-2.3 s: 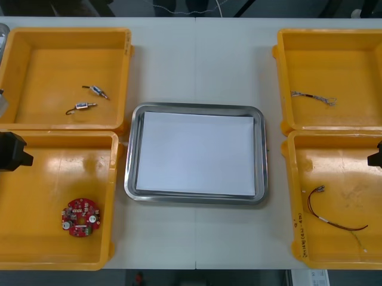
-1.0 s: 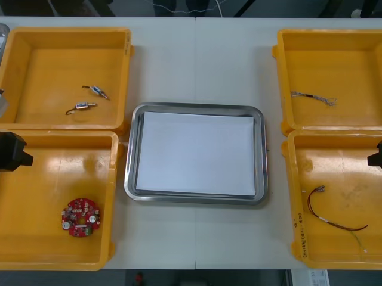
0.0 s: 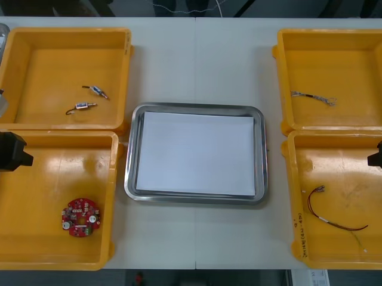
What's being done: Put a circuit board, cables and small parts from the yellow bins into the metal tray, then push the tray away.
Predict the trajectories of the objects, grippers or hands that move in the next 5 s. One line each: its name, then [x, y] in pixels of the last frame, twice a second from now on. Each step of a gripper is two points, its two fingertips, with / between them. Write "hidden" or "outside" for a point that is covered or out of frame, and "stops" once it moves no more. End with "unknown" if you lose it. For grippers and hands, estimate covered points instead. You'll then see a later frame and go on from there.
robot's left gripper: [30, 163]/[6, 164] [30, 163]/[6, 164] [30, 163]/[6, 164] [30, 163]/[6, 164] [30, 163]/[6, 164] [30, 163]/[6, 164] [30, 163]/[6, 164] [29, 165]/[6, 166] [33, 170]/[10, 171] [49, 181]/[27, 182] [63, 200]/[43, 201]
robot's right gripper: [369, 163]/outside [369, 163]/outside [369, 163]/outside [369, 163]/outside [369, 163]/outside [369, 163]/outside [369, 163]/outside [369, 178]/outside [358, 195]/[381, 195] [337, 206]/[355, 199] [327, 209]/[342, 196]

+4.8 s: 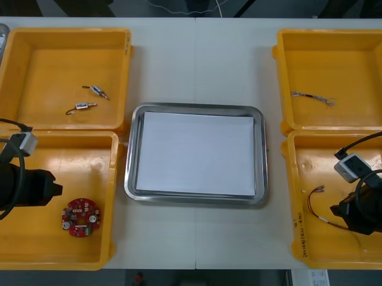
red circuit board: [81, 217] [81, 217] [81, 217] [81, 217] [81, 217] [82, 216] [80, 209] [74, 192] [69, 175] [101, 171] [134, 166]
long red and black cable: [331, 219] [331, 219] [331, 219] [331, 219] [332, 218] [334, 212] [344, 201] [362, 184] [381, 167] [379, 157] [378, 147]
robot's left gripper: [59, 192]/[39, 193] [67, 211]/[46, 212] [72, 223]/[51, 223] [78, 225]/[59, 225] [77, 226]/[58, 226] [73, 224]/[67, 224] [67, 228]/[61, 228] [59, 207]/[53, 207] [59, 184]/[52, 184] [90, 167]/[84, 164] [125, 166]/[120, 164]
robot's right gripper: [332, 209]/[348, 198] [328, 214]/[343, 202] [324, 221]/[337, 208] [320, 223]/[333, 211] [322, 221]/[330, 213] [325, 215]/[325, 214] [344, 200]/[345, 200] [366, 192]/[366, 192] outside outside outside

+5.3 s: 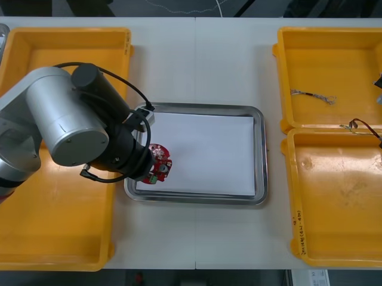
red circuit board: [153, 164] [159, 167] stops
long red and black cable: [377, 141] [375, 140] [374, 140] [364, 138] [328, 139] [291, 141] [245, 147] [226, 159] [223, 168] [222, 172] [223, 173]
robot's left gripper: [143, 169]/[137, 167] [152, 173]/[147, 171] [155, 174]/[145, 169] [158, 175]/[141, 168] [141, 152]/[122, 146] [117, 126]/[97, 122] [80, 113]/[59, 114] [70, 99]/[49, 102] [73, 93]/[55, 90] [73, 99]/[57, 93] [86, 107]/[71, 101]
robot's right gripper: [381, 146]/[381, 146] [379, 145]/[379, 145] [377, 146]/[377, 145] [372, 144]/[372, 144] [343, 139]/[343, 138] [291, 142]/[291, 141] [242, 146]/[242, 146] [223, 161]/[223, 161] [217, 166]/[217, 165] [220, 181]/[220, 181] [221, 187]/[219, 171]

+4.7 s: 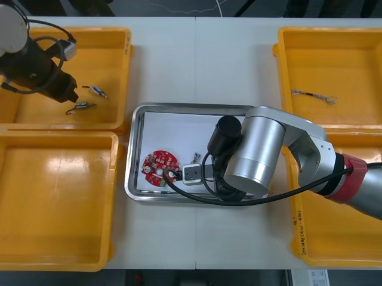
small silver solenoid: [82, 107] [82, 107] [82, 108] [84, 107] [84, 103] [84, 98] [88, 93] [97, 92] [133, 109] [150, 123] [155, 134]
robot's left gripper: [77, 101]/[61, 94] [91, 109]/[76, 102] [95, 113]/[81, 106] [90, 109]/[85, 107] [89, 108]/[85, 106] [83, 98]/[78, 96] [81, 92]/[76, 89] [100, 94]/[94, 93] [135, 111]/[128, 110] [153, 127]/[147, 126] [156, 138]/[150, 137]
robot's right gripper: [220, 182]/[220, 180] [219, 184]/[218, 168] [222, 162]/[223, 145] [246, 126]/[251, 108] [288, 81]/[300, 65] [333, 74]/[349, 64] [342, 80]/[357, 71] [333, 79]/[343, 67] [318, 91]/[327, 81] [312, 96]/[322, 86] [308, 97]/[317, 88]

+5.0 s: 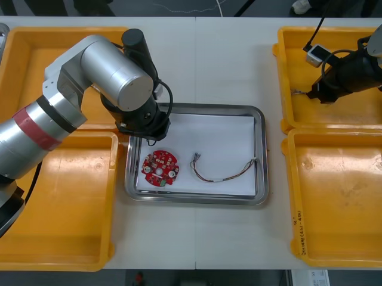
short grey cable: [314, 96] [314, 95] [312, 93] [313, 92] [325, 90] [342, 83] [340, 74] [311, 89] [268, 113] [230, 123] [228, 126]
robot's left gripper: [156, 138]/[150, 137] [161, 141]/[152, 139] [166, 142]/[148, 138] [164, 129]/[146, 126] [143, 106]/[123, 105] [110, 88]/[90, 91] [97, 78]/[77, 83] [89, 75]/[72, 84] [101, 80]/[86, 92] [104, 88]/[91, 100] [109, 89]/[96, 101]
robot's right gripper: [308, 97]/[317, 87] [307, 102]/[316, 93] [309, 96]/[310, 96] [309, 92]/[309, 92] [328, 92]/[328, 91] [350, 87]/[350, 86] [350, 75]/[350, 75] [317, 88]/[317, 88] [272, 112]/[272, 111] [232, 122]/[232, 122] [227, 132]/[227, 132]

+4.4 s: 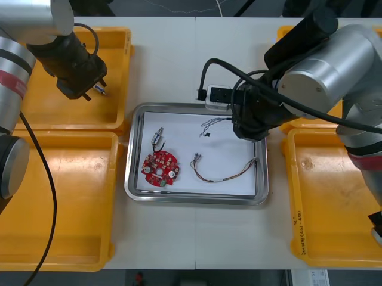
short grey cable: [230, 122] [228, 126] [226, 129] [223, 133] stops
small silver solenoid: [98, 88] [98, 89] [99, 89] [100, 89] [105, 81] [110, 73] [134, 80] [158, 107] [169, 123] [170, 131] [173, 136]
robot's left gripper: [104, 88]/[91, 100] [107, 89]/[95, 101] [110, 91]/[98, 102] [107, 94]/[103, 98] [107, 89]/[103, 93] [110, 76]/[105, 80] [140, 86]/[133, 88] [171, 109]/[165, 110] [178, 134]/[172, 134] [176, 138]/[170, 138] [182, 138]/[164, 138]
robot's right gripper: [234, 121]/[234, 121] [227, 131]/[227, 131] [227, 142]/[229, 126] [227, 145]/[229, 126] [246, 143]/[248, 123] [277, 111]/[290, 93] [330, 122]/[352, 115] [375, 145]/outside [373, 163]/outside [371, 169]/outside [370, 172]/outside

